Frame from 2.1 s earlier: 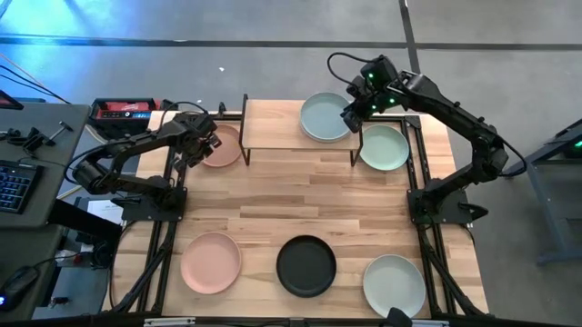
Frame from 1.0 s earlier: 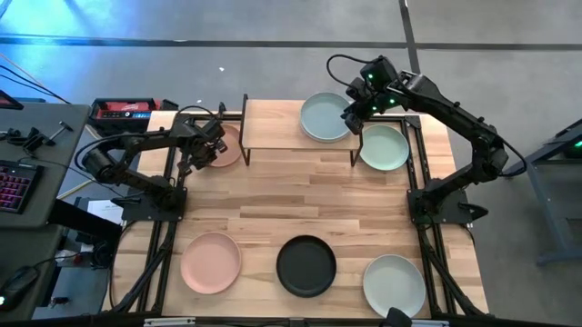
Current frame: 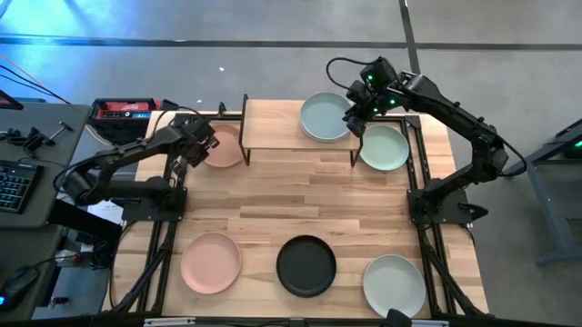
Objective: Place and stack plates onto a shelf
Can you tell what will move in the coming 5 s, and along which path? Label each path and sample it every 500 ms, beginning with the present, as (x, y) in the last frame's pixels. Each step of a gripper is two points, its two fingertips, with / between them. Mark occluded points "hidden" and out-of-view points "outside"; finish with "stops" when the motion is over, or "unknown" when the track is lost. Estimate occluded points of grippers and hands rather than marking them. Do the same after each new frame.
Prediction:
terracotta plate: (223, 145) (217, 133) (212, 120) (211, 99) (240, 100) (266, 127) (280, 151) (292, 174) (297, 174) (302, 174) (304, 175)
robot's left gripper: (202, 159)/(202, 159) (198, 154)/(198, 154) (193, 137)/(193, 137) (194, 119)/(195, 119) (217, 113)/(217, 113) (240, 133)/(240, 133) (253, 153)/(253, 153) (267, 167)/(267, 167) (272, 169)/(272, 169) (276, 168)/(276, 168) (278, 167)/(278, 167)
robot's right gripper: (343, 119)/(345, 115) (343, 119)/(345, 115) (343, 119)/(345, 115) (343, 119)/(345, 115) (344, 121)/(347, 118) (352, 140)/(355, 137) (341, 155)/(344, 153) (328, 161)/(332, 158) (326, 167)/(329, 164) stops

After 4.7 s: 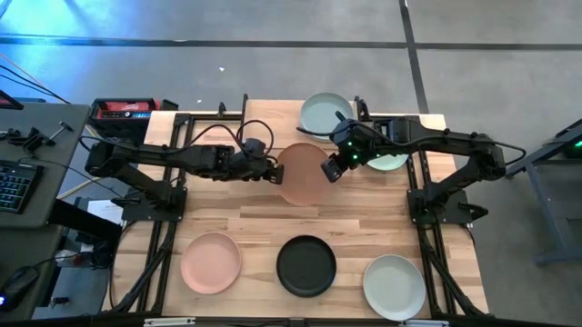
terracotta plate: (304, 174) (305, 175) (307, 178) (314, 176) (320, 174) (325, 163) (329, 116) (329, 113) (329, 110) (328, 106) (326, 112)
robot's right gripper: (326, 167)/(329, 164) (330, 169)/(330, 168) (331, 168)/(331, 168) (335, 172)/(336, 172) (344, 171)/(344, 171) (344, 149)/(344, 149) (350, 106)/(350, 106) (349, 67)/(349, 67) (347, 94)/(347, 94) (350, 103)/(350, 103) (349, 108)/(349, 108)

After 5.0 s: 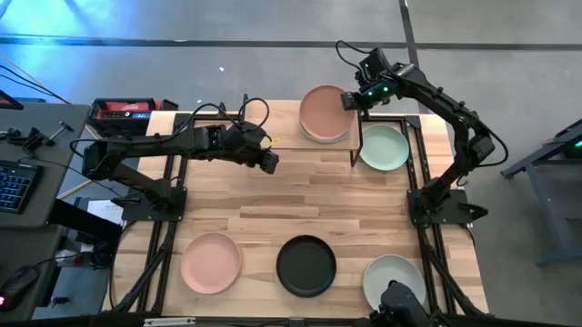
robot's left gripper: (274, 158)/(278, 160) (274, 158)/(278, 160) (274, 158)/(278, 160) (274, 158)/(278, 160) (274, 158)/(278, 160) (274, 165)/(278, 167) (262, 194)/(266, 198) (250, 219)/(254, 223) (245, 240)/(251, 242) (240, 261)/(246, 262) (236, 266)/(242, 267)
robot's right gripper: (349, 108)/(349, 108) (347, 109)/(351, 109) (347, 105)/(351, 104) (332, 119)/(336, 117) (334, 126)/(338, 124) (331, 119)/(335, 117) (331, 159)/(333, 156) (328, 201)/(331, 197) (331, 218)/(334, 213) (337, 233)/(339, 228) (339, 237)/(341, 232)

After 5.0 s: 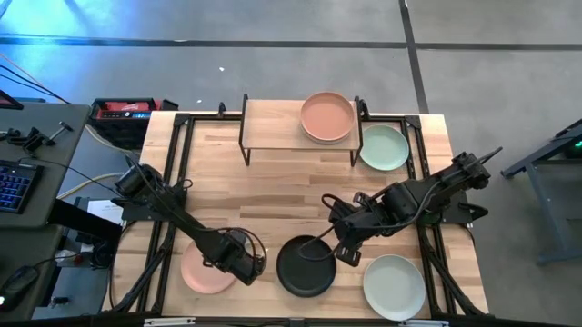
pink plate: (211, 263) (211, 263) (209, 262) (211, 260) (220, 249) (233, 230) (246, 210) (264, 192) (281, 174) (287, 161) (294, 156)
robot's left gripper: (236, 266)/(242, 267) (235, 266)/(241, 267) (235, 268)/(236, 268) (237, 271)/(237, 271) (233, 267)/(233, 267) (227, 258)/(227, 258) (236, 236)/(236, 236) (252, 212)/(252, 212) (265, 195)/(265, 195) (272, 183)/(272, 183) (278, 178)/(278, 178)
robot's right gripper: (339, 237)/(341, 232) (339, 237)/(341, 231) (339, 237)/(341, 231) (339, 237)/(341, 231) (336, 233)/(338, 227) (326, 213)/(332, 205) (308, 186)/(314, 180) (302, 162)/(308, 156) (306, 152)/(312, 146) (310, 143)/(316, 138) (315, 140)/(321, 135)

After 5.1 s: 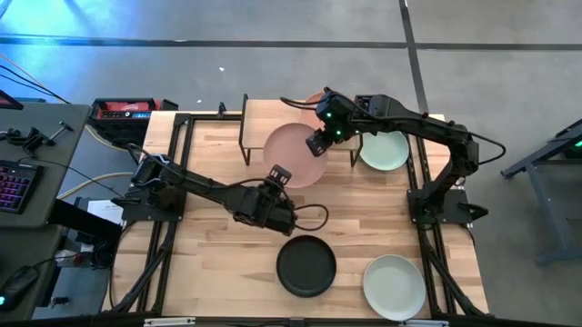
pink plate: (296, 155) (296, 155) (299, 158) (300, 153) (298, 139) (296, 124) (291, 111) (282, 107) (275, 114) (272, 119) (275, 118)
robot's left gripper: (279, 178)/(279, 178) (280, 177)/(280, 177) (281, 180)/(279, 183) (281, 182)/(279, 188) (274, 198)/(273, 204) (258, 193)/(258, 199) (246, 175)/(248, 181) (237, 159)/(242, 165) (227, 148)/(232, 153) stops
robot's right gripper: (315, 140)/(321, 136) (318, 140)/(318, 140) (322, 141)/(322, 141) (330, 142)/(330, 142) (333, 140)/(333, 140) (324, 118)/(324, 118) (314, 94)/(314, 94) (302, 88)/(302, 88) (292, 98)/(292, 98) (289, 103)/(289, 103) (296, 103)/(296, 103)

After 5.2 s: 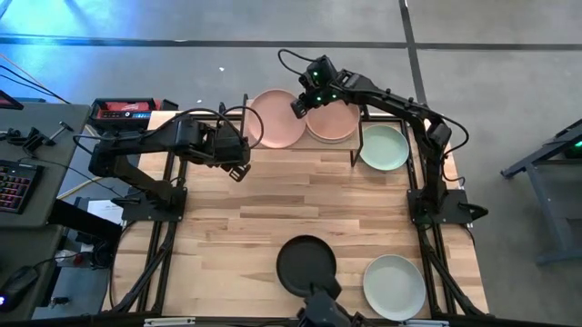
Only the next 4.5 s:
robot's left gripper: (227, 152)/(232, 156) (230, 153)/(235, 157) (238, 134)/(244, 137) (237, 119)/(243, 121) (240, 114)/(246, 115) (243, 114)/(245, 115) (244, 115)/(245, 115) (242, 112)/(242, 112) (239, 107)/(239, 107) (249, 108)/(249, 108)
robot's right gripper: (296, 103)/(296, 103) (294, 103)/(294, 103) (295, 95)/(295, 95) (295, 96)/(295, 96) (292, 101)/(292, 101) (291, 100)/(291, 100) (292, 102)/(292, 102) (296, 97)/(300, 94) (316, 77)/(320, 73) (323, 82)/(327, 78)

